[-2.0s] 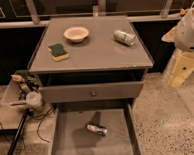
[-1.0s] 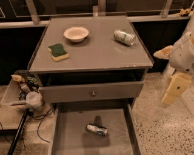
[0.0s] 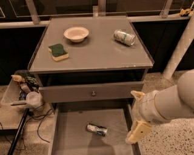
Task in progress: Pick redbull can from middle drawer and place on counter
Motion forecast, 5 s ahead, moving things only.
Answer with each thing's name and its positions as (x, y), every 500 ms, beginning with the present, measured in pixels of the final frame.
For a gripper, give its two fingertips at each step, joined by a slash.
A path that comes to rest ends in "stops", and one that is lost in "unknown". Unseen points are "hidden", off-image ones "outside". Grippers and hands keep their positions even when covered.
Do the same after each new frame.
robot gripper with yellow fingers: (131, 92)/(127, 142) (133, 98)/(126, 143) (134, 100)/(129, 143) (131, 102)/(126, 143) (126, 106)/(121, 144) (120, 110)/(113, 147) (112, 114)/(105, 150) (110, 115)/(102, 148) (110, 113)/(101, 145) (107, 112)/(99, 142) (106, 112)/(98, 142)

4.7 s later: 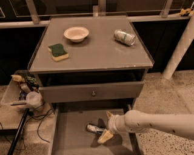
crumpled redbull can: (97, 130) (97, 130) (97, 130) (97, 130) (97, 130) (96, 130) (94, 131) (94, 132) (94, 131) (96, 127) (100, 124)
robot gripper with yellow fingers: (107, 112)/(98, 142) (106, 113)/(98, 142) (105, 115)/(97, 145) (104, 118)/(96, 147) (104, 120)/(95, 149) (102, 123)/(95, 144) (100, 126)/(95, 140) (98, 128)/(95, 137) (99, 127)/(96, 135) (100, 124)/(97, 132) (104, 120)/(102, 129)

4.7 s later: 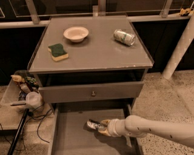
crumpled redbull can: (97, 126) (102, 123) (107, 121) (110, 114) (110, 98) (110, 82) (109, 77) (113, 73) (115, 64) (114, 63) (108, 59)
robot gripper with yellow fingers: (101, 122)/(98, 130) (106, 120)/(104, 129) (111, 117)/(109, 128) (114, 110)/(113, 121) (115, 94)/(113, 105) (115, 77)/(113, 88) (115, 72)/(113, 83) (118, 68)/(116, 80) (121, 59)/(119, 71) (120, 58)/(118, 70) (114, 53)/(112, 65)

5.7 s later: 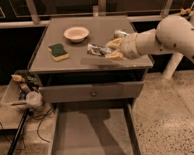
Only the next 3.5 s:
crumpled redbull can: (101, 51) (99, 48) (100, 45) (101, 45) stops
robot gripper with yellow fingers: (106, 45)/(105, 56) (104, 42)/(103, 53) (106, 40)/(104, 50) (107, 41)/(105, 50) (107, 41)/(104, 50) (107, 41)/(104, 50) (107, 41)/(104, 50) (108, 41)/(104, 53)

